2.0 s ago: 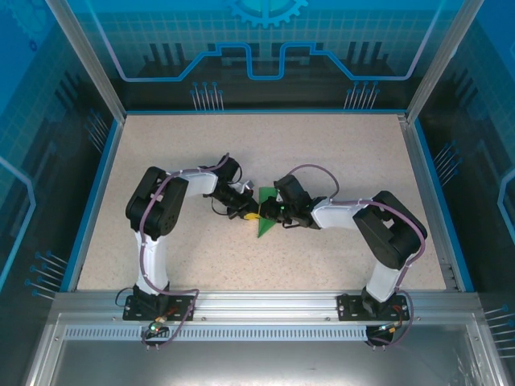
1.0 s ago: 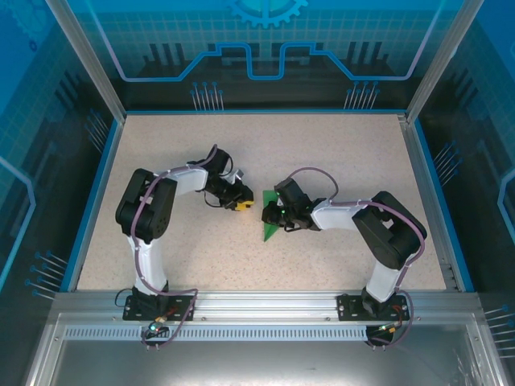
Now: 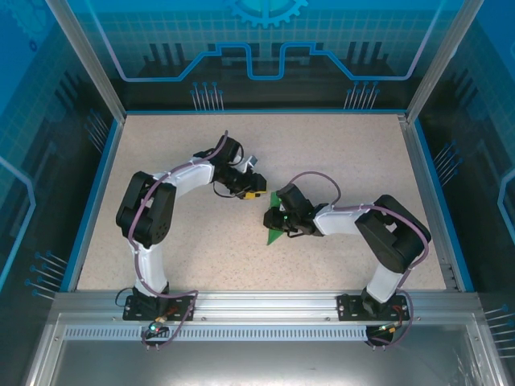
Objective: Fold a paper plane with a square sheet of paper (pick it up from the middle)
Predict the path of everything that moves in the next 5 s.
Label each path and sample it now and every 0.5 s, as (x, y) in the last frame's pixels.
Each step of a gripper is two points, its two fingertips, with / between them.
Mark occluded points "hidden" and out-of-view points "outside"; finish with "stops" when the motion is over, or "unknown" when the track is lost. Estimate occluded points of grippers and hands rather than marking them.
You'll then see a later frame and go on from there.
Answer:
robot's left gripper: (259, 196)/(267, 192) (261, 199)/(269, 196) (265, 207)/(272, 205) (269, 210)/(271, 210) (271, 209)/(271, 208) (261, 214)/(269, 213) (262, 212)/(270, 211) (264, 217)/(271, 215) (261, 217)/(269, 216) (249, 232)/(257, 230) (264, 240)/(272, 241)

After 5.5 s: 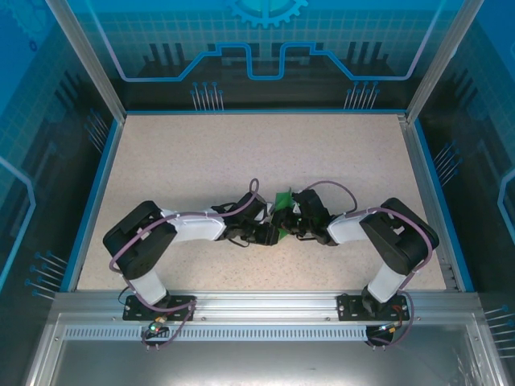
green folded paper: (286, 215) (287, 216) (287, 216) (290, 216) (292, 216) (294, 215) stops
robot's left gripper: (269, 238)/(276, 239) (270, 238)/(273, 238) (272, 238)/(273, 238) (273, 238)/(273, 238) (274, 238)/(274, 238) (274, 236)/(275, 236) (266, 236)/(271, 238) (276, 228)/(280, 229) (279, 232)/(282, 232) stops
robot's right gripper: (272, 220)/(276, 222) (273, 220)/(276, 222) (273, 220)/(276, 222) (276, 219)/(280, 222) (281, 218)/(285, 220) (284, 217)/(287, 219) stops

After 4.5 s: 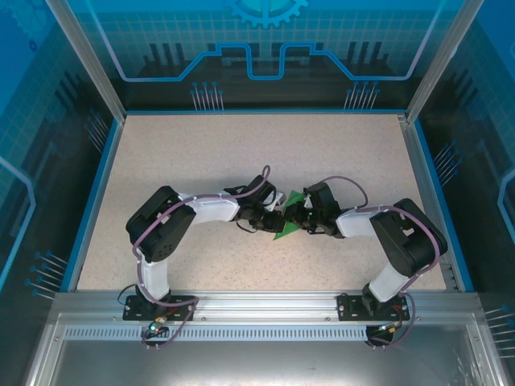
robot's left gripper: (280, 229)/(282, 230) (278, 231)/(281, 232) (279, 235)/(282, 236) (279, 239)/(281, 240) (278, 240)/(279, 240) (272, 247)/(272, 247) (284, 230)/(285, 231) (284, 237)/(284, 237) stops
robot's right gripper: (285, 215)/(288, 217) (286, 216)/(290, 218) (287, 217)/(291, 219) (288, 217)/(291, 219) (288, 217)/(291, 219) (288, 217)/(291, 219) (288, 217)/(292, 219) (289, 217)/(292, 219) (291, 217)/(294, 219) (300, 211)/(303, 213) (302, 208)/(304, 210)

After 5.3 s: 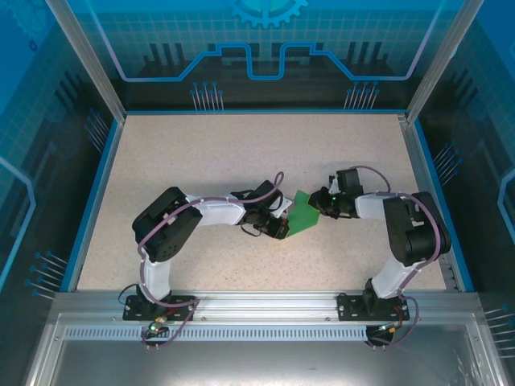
green folded paper: (303, 212) (303, 211) (303, 211) (303, 211) (303, 211) (303, 212) (302, 213) (302, 213) (299, 213) (295, 212) (289, 210)
robot's left gripper: (284, 235)/(285, 235) (285, 235)/(285, 235) (285, 235)/(285, 235) (285, 235)/(285, 235) (285, 235)/(285, 235) (285, 235)/(285, 235) (285, 236)/(286, 236) (284, 237)/(289, 239) (280, 228)/(285, 230) (274, 223)/(281, 225) (265, 222)/(272, 223)
robot's right gripper: (309, 203)/(312, 205) (315, 196)/(316, 197) (325, 191)/(326, 192) (302, 204)/(304, 205) (294, 213)/(296, 214) (307, 203)/(309, 204) (317, 193)/(320, 195) (313, 201)/(319, 205) (297, 212)/(303, 217) (287, 214)/(293, 218) (280, 212)/(285, 216)

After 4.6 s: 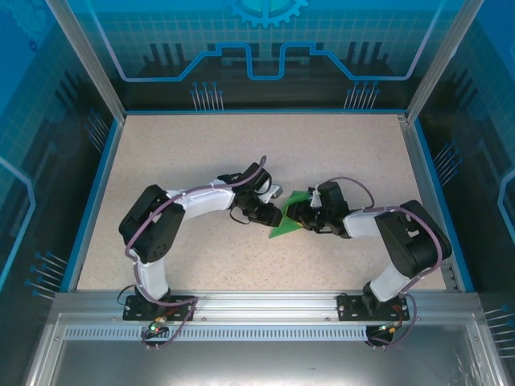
green folded paper: (294, 211) (288, 210) (287, 208) (287, 203) (285, 188) (284, 180) stops
robot's left gripper: (271, 223)/(278, 224) (264, 221)/(272, 222) (263, 221)/(270, 222) (260, 218)/(268, 218) (254, 201)/(263, 195) (257, 200)/(265, 187) (266, 200)/(271, 189) (264, 205)/(271, 191) (268, 198)/(272, 187) (271, 191)/(272, 187) (271, 189)/(271, 189)
robot's right gripper: (286, 214)/(292, 218) (280, 211)/(285, 215) (278, 212)/(281, 213) (280, 208)/(281, 209) (279, 192)/(279, 192) (277, 183)/(277, 183) (275, 178)/(275, 178) (278, 175)/(278, 175) (278, 175)/(278, 175) (281, 179)/(281, 179) (281, 178)/(283, 180)

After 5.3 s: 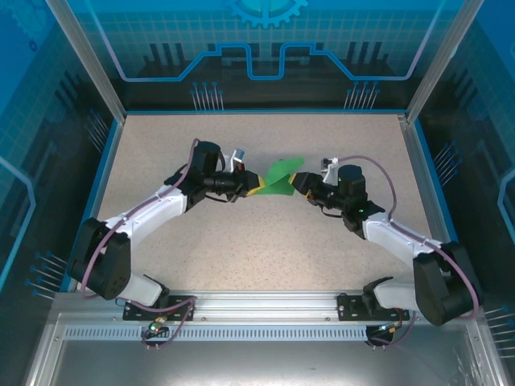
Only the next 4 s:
green folded paper: (279, 177) (235, 148) (251, 174) (273, 206) (280, 212) (281, 217) (281, 218) (280, 218) (284, 221)
robot's left gripper: (264, 186)/(264, 186) (225, 167)/(226, 167) (245, 190)/(245, 191) (267, 219)/(267, 219) (274, 228)/(276, 241) (261, 212)/(273, 223) (229, 210)/(244, 211) (229, 212)/(243, 211) (232, 214)/(246, 212)
robot's right gripper: (290, 180)/(296, 185) (303, 188)/(315, 196) (317, 183)/(330, 193) (319, 181)/(330, 191) (314, 183)/(323, 192) (296, 196)/(305, 202) (265, 222)/(274, 223) (270, 231)/(277, 231) (282, 238)/(286, 239)

